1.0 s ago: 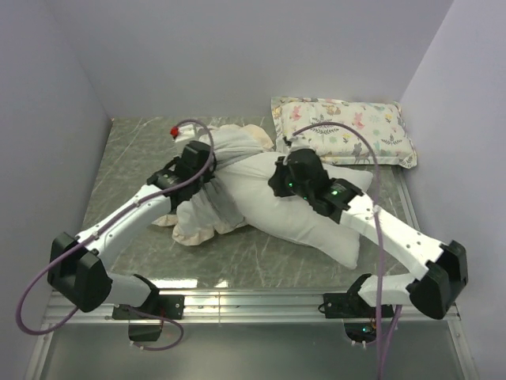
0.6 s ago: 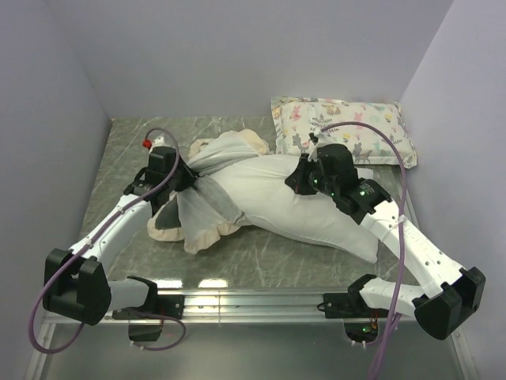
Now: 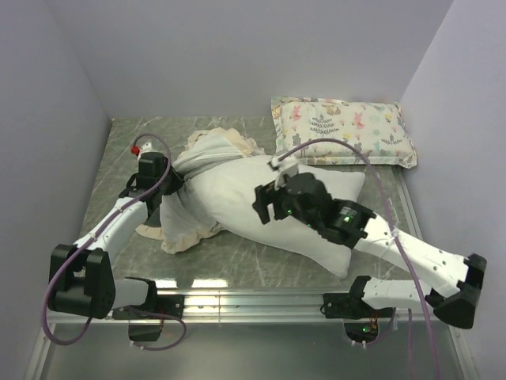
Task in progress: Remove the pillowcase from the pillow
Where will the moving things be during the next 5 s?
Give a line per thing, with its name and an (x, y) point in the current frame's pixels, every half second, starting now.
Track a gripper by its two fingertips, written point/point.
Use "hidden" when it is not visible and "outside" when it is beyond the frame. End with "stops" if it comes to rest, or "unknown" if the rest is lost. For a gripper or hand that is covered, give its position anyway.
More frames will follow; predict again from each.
white pillow: (275, 206) (279, 205) (288, 196) (286, 200) (286, 204) (287, 202) (307, 181) (305, 171) (284, 192) (278, 199) (269, 207)
grey ruffled pillowcase: (195, 190) (196, 187) (205, 171) (203, 174) (203, 168) (190, 188) (186, 181) (175, 185) (175, 187) stops
robot's left gripper: (182, 179)/(182, 179) (184, 179)/(189, 176) (204, 181)/(226, 175) (206, 191)/(208, 190) (177, 174)/(178, 174) (160, 180)/(161, 180) (135, 183)/(135, 183) (118, 180)/(119, 179) (119, 183)/(132, 167) (125, 166)/(144, 153) (160, 183)/(182, 176)
robot's right gripper: (254, 204)/(275, 192) (229, 228)/(243, 215) (243, 194)/(243, 194) (255, 191)/(255, 191) (273, 181)/(273, 181) (298, 175)/(298, 175) (314, 144)/(314, 144) (304, 135)/(304, 135) (258, 161)/(258, 161) (245, 166)/(251, 165) (244, 162)/(266, 156)

